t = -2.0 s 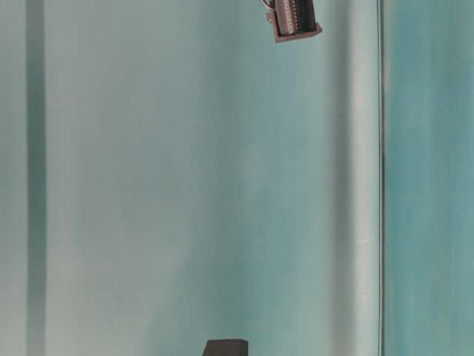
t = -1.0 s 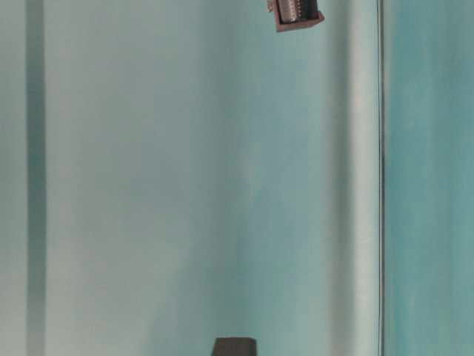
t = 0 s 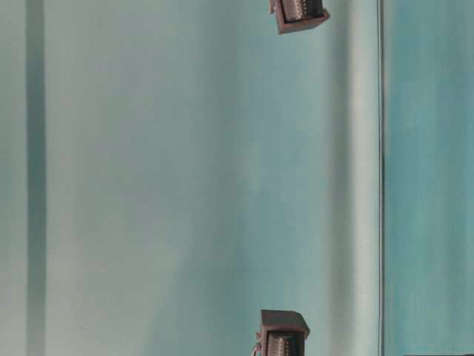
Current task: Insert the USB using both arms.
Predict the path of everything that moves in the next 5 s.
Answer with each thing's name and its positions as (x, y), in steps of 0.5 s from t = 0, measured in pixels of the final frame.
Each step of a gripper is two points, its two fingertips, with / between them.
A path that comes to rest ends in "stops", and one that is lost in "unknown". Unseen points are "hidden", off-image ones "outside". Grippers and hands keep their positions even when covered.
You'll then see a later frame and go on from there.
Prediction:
black cable with USB plug: hidden hidden hidden hidden hidden hidden (230, 3) (230, 26) (223, 63) (226, 82) (243, 87)
black cable with USB socket: hidden hidden hidden hidden hidden (333, 329) (274, 318) (226, 282) (243, 240) (265, 224) (283, 216)
left gripper: outside outside outside outside outside outside outside (221, 38)/(243, 32) (214, 63)/(236, 56) (216, 83)/(239, 75) (232, 89)/(256, 80)
right gripper: outside outside outside outside outside (329, 343)/(342, 349) (262, 329)/(288, 333) (204, 275)/(241, 283) (211, 210)/(249, 215) (223, 175)/(261, 179) (235, 155)/(272, 159)

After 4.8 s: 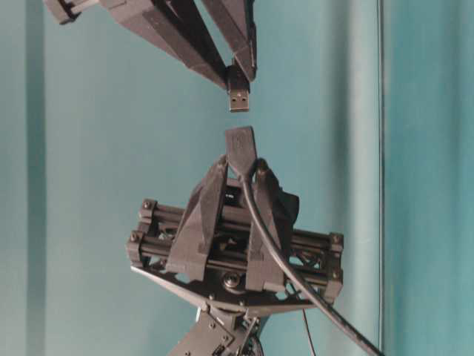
black cable with USB plug: (238, 87) (250, 86) (262, 84) (276, 80) (279, 83) (281, 83) (285, 82) (288, 82) (291, 82) (291, 66) (288, 64)
black cable with USB socket: (272, 218) (299, 214) (322, 211) (325, 208) (321, 204) (324, 204) (333, 203) (338, 203) (338, 202) (350, 193) (341, 192)
left gripper: (227, 89)/(252, 80) (239, 89)/(263, 79) (251, 87)/(276, 76) (265, 84)/(290, 72) (268, 88)/(293, 76) (270, 88)/(295, 76) (274, 86)/(298, 75) (278, 86)/(302, 75) (280, 87)/(304, 76) (282, 79)/(307, 69) (270, 72)/(306, 61)
right gripper: (224, 158)/(261, 162) (250, 151)/(287, 156) (272, 145)/(309, 152) (274, 141)/(310, 148) (267, 136)/(304, 142) (270, 135)/(306, 141) (277, 131)/(313, 138) (282, 128)/(317, 135) (284, 125)/(318, 133) (284, 98)/(319, 105) (279, 101)/(313, 108)

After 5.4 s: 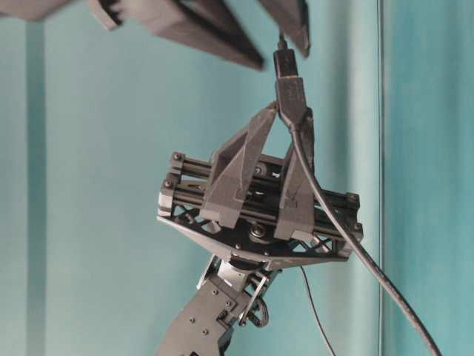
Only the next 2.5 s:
black cable with USB plug: (286, 62) (332, 66) (447, 82) hidden hidden hidden
black cable with USB socket: (335, 191) (371, 182) (459, 159) hidden hidden hidden
left gripper: (261, 66)/(306, 56) (245, 63)/(310, 42) outside outside outside outside
right gripper: (276, 104)/(308, 110) (330, 119)/(351, 121) (461, 162)/(455, 151) outside outside (281, 159)/(273, 157)

